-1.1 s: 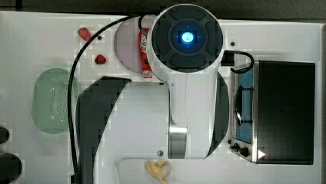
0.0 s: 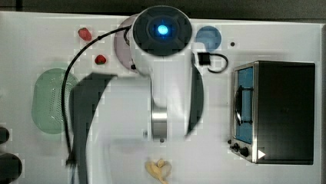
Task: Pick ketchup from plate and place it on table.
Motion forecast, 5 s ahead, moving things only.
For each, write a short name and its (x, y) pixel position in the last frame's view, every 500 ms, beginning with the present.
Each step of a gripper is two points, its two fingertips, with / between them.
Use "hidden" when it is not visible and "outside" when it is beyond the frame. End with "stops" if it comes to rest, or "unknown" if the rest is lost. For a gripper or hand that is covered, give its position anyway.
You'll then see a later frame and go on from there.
red ketchup bottle: hidden hidden hidden hidden (146, 51) (146, 48) (146, 47) hidden hidden hidden (182, 97)
gripper: (173, 91)/(148, 71) (165, 83)/(142, 74) (164, 66)/(142, 63) (158, 56)/(137, 55) (159, 56)/(139, 55) (155, 52)/(140, 51) (159, 51)/(143, 49) (171, 43)/(152, 37) (198, 62)/(176, 54) (199, 100)/(182, 92) (188, 117)/(174, 109)

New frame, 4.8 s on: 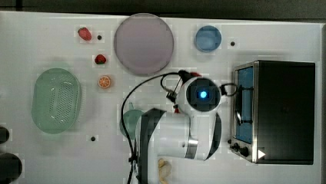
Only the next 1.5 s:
red ketchup bottle: (185, 95) (176, 101) (169, 106) (169, 106)
gripper: (194, 108)/(179, 101) (180, 110)/(165, 102) (181, 114)/(162, 103) (184, 109)/(164, 95)

